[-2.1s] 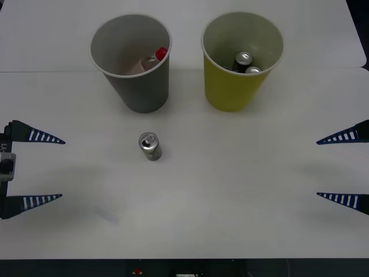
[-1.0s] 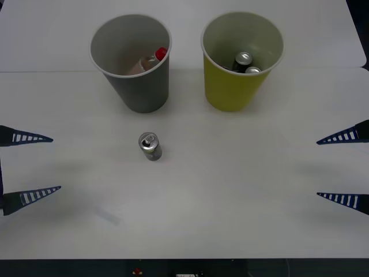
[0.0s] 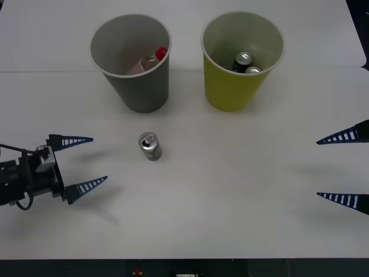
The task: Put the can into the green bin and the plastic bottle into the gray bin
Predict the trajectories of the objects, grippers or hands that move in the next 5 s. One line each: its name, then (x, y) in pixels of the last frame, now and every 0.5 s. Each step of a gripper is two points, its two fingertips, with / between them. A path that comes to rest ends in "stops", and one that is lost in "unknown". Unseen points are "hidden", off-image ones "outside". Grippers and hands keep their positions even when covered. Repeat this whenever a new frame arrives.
black soda can: (150, 147) (150, 147) (150, 147) (150, 147) (151, 147) (152, 149) (153, 149) (156, 147) (161, 136) (174, 117) (192, 86)
robot's left gripper: (105, 176)/(92, 143) (126, 174)/(112, 143) (141, 170)/(126, 140) (159, 166)/(142, 138) (170, 162)/(153, 135) (165, 153)/(158, 143) (162, 150)/(161, 148) (165, 150)/(164, 148) (171, 135)/(170, 133) (183, 118)/(181, 116) (195, 95)/(194, 93)

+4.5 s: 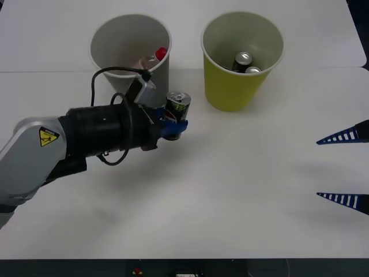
black soda can: (175, 116) (194, 84) (212, 53) (236, 25) (252, 14) (249, 39) (242, 70) hidden hidden hidden hidden
robot's left gripper: (184, 117)/(183, 115) (196, 93)/(194, 92) (208, 65)/(206, 63) (231, 33)/(228, 31) (246, 22)/(244, 20) (250, 29)/(237, 18) (253, 35)/(224, 7) (227, 36)/(205, 1) (194, 59)/(179, 17) (156, 103)/(146, 56) (118, 142)/(114, 91)

